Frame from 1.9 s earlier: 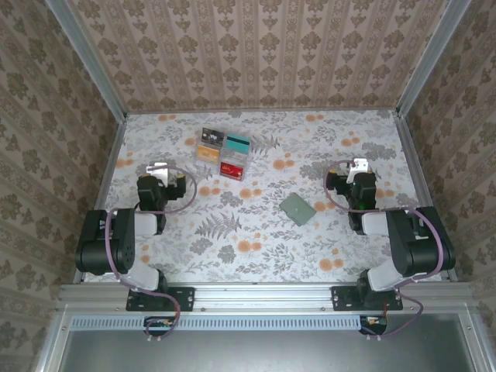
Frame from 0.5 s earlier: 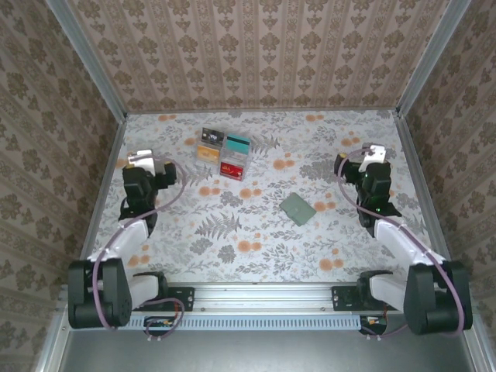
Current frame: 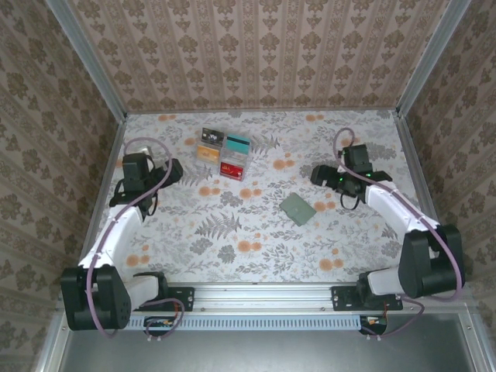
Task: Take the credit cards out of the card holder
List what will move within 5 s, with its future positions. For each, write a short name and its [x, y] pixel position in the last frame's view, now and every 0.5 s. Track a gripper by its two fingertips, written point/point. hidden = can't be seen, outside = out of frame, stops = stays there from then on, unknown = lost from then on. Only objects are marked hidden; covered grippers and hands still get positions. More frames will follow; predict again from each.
green card holder: [298, 209] [298, 209] [293, 212] [286, 223] [284, 225] [281, 225] [280, 225] [280, 225] [278, 224] [278, 222] [276, 218]
robot's left gripper: [150, 176]/[175, 165] [172, 178]/[196, 171] [177, 176]/[202, 171] [193, 177]/[217, 174] [231, 194]/[250, 193] [242, 195]/[256, 193] [257, 222]/[268, 219] [263, 225]/[271, 222] [267, 226]/[274, 223] [270, 220]/[271, 220] [268, 214]/[269, 214]
robot's right gripper: [315, 177]/[338, 184] [284, 194]/[303, 198] [273, 198]/[294, 199] [267, 213]/[287, 214] [286, 222]/[302, 230] [279, 203]/[292, 210] [285, 215]/[296, 219] [282, 219]/[290, 222] [279, 220]/[287, 223] [279, 217]/[288, 221] [273, 208]/[284, 211]

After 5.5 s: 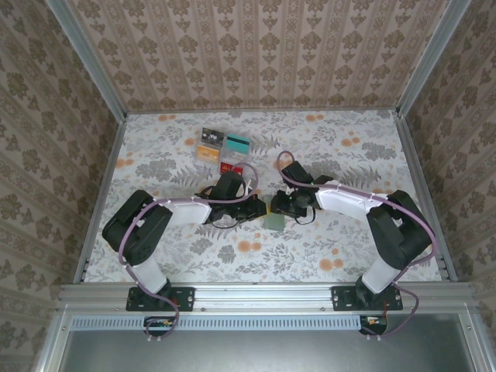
green card holder: [274, 213] [271, 210] [267, 212] [261, 208] [264, 207] [266, 207] stops
robot's left gripper: [267, 213]/[268, 213] [263, 210]/[264, 210] [245, 203]/[260, 197] [214, 188]/[236, 179] [202, 185]/[223, 173] [240, 195]/[254, 187] [249, 205]/[260, 200] [248, 210]/[257, 205] [252, 206]/[258, 203] [260, 203]/[266, 200] [274, 203]/[284, 199]
robot's right gripper: [274, 210]/[283, 212] [289, 213]/[292, 214] [283, 211]/[289, 212] [270, 200]/[271, 200] [260, 198]/[261, 198] [287, 201]/[288, 201] [293, 205]/[294, 205] [293, 206]/[294, 206] [292, 206]/[293, 206] [292, 206]/[293, 206] [298, 202]/[306, 205]

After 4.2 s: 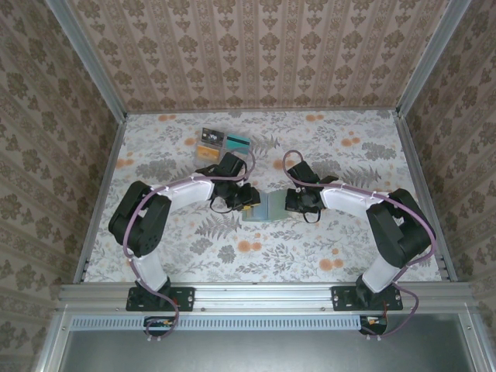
robot's left gripper: [253, 206]/[258, 203] [266, 203]/[274, 199] [276, 205]/[286, 201] [274, 206]/[279, 205] [258, 194]/[264, 192] [247, 200]/[256, 198] [250, 204]/[259, 202] [252, 200]/[259, 198] [252, 204]/[261, 202] [255, 205]/[263, 203] [258, 205]/[262, 203]
robot's right gripper: [292, 206]/[293, 206] [294, 206]/[295, 207] [300, 199]/[310, 203] [297, 197]/[303, 199] [280, 197]/[283, 198] [276, 208]/[281, 209] stops

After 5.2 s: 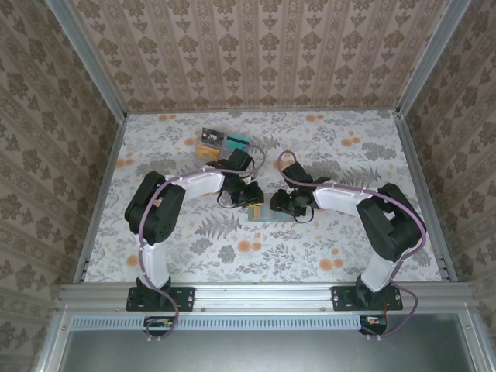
robot's left gripper: [258, 205]/[262, 204] [258, 205]/[262, 204] [259, 203]/[265, 202] [259, 209]/[265, 207] [256, 210]/[264, 207] [255, 202]/[263, 200] [256, 202]/[264, 199] [262, 201]/[268, 199] [274, 199]/[282, 196] [278, 198]/[287, 193] [272, 201]/[278, 198]
robot's right gripper: [274, 207]/[284, 210] [273, 208]/[284, 211] [276, 209]/[285, 211] [277, 209]/[284, 211] [277, 209]/[285, 211] [277, 209]/[285, 211] [277, 209]/[285, 211] [277, 208]/[285, 210] [290, 194]/[300, 198] [297, 195]/[306, 199] [289, 204]/[295, 206]

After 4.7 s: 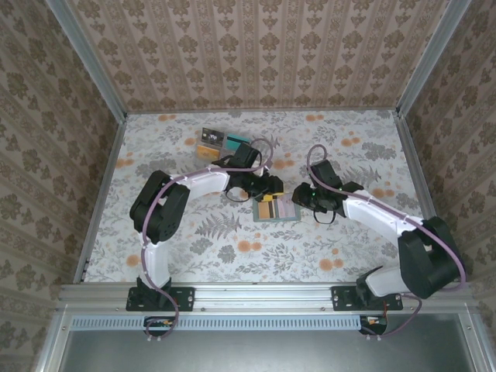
robot's left gripper: [276, 198]/[284, 194] [273, 203]/[279, 200] [273, 206]/[279, 204] [274, 207]/[279, 204] [271, 206]/[276, 204] [271, 206]/[276, 204] [272, 205]/[275, 204] [272, 205]/[276, 203] [273, 205]/[275, 203] [269, 206]/[269, 206] [264, 204]/[268, 201]
robot's right gripper: [295, 198]/[303, 201] [288, 205]/[295, 207] [290, 208]/[297, 210] [288, 207]/[293, 209] stops

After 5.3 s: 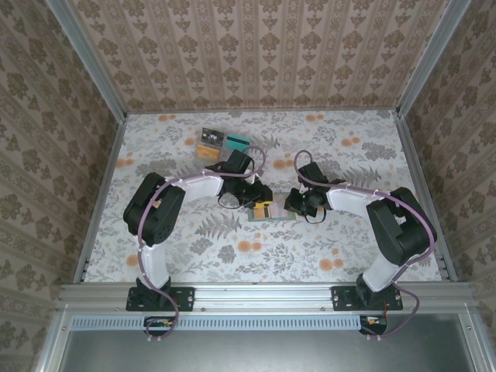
pale pink credit card: [277, 205] [277, 205] [276, 205] [274, 205] [272, 205] [262, 189] [253, 173] [244, 159] [242, 156] [234, 149] [231, 147]
robot's left gripper: [267, 205]/[272, 202] [264, 206]/[269, 203] [263, 207]/[269, 205] [263, 207]/[269, 205] [266, 206]/[269, 204] [266, 204]/[266, 204] [245, 183]/[245, 183] [241, 160]/[241, 160] [236, 158]/[237, 157] [201, 192]/[214, 174] [192, 202]/[208, 184]
robot's right gripper: [286, 208]/[290, 210] [284, 204]/[289, 206] [281, 206]/[288, 209] [277, 206]/[283, 208] [277, 207]/[283, 209] [277, 207]/[283, 209] [268, 191]/[278, 195] [250, 164]/[255, 171] [249, 156]/[249, 157] [243, 153]/[244, 153] [236, 151]/[236, 151]

